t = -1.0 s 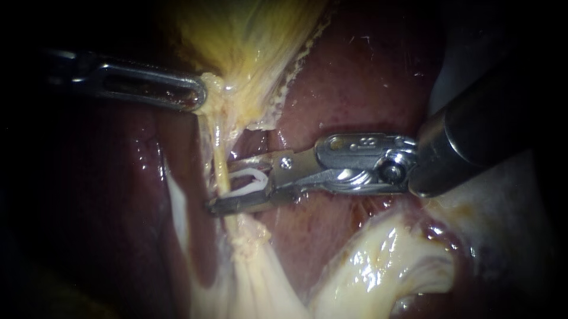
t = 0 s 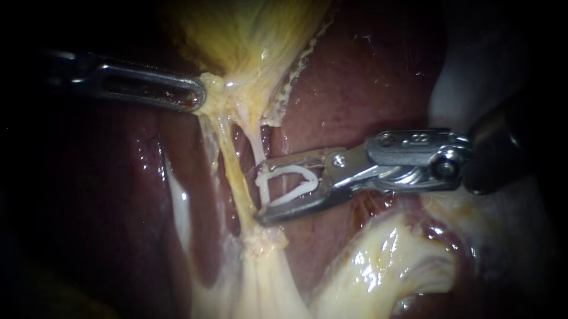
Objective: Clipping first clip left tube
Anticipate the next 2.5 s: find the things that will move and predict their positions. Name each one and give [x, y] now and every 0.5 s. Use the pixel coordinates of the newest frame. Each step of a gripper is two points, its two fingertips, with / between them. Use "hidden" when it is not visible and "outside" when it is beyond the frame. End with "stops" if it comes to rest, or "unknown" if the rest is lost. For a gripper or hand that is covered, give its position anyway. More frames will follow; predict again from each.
white surgical clip: [288, 185] [295, 193] [283, 198] [262, 195] [238, 218] [233, 231]
yellowish tissue tube: [235, 176] [234, 176] [234, 176] [227, 175] [228, 180] [224, 184]
right gripper: [257, 218]/[259, 168] [264, 230]/[265, 177] [254, 233]/[255, 183] [233, 227]/[233, 180] [210, 250]/[210, 202] [204, 263]/[205, 221]

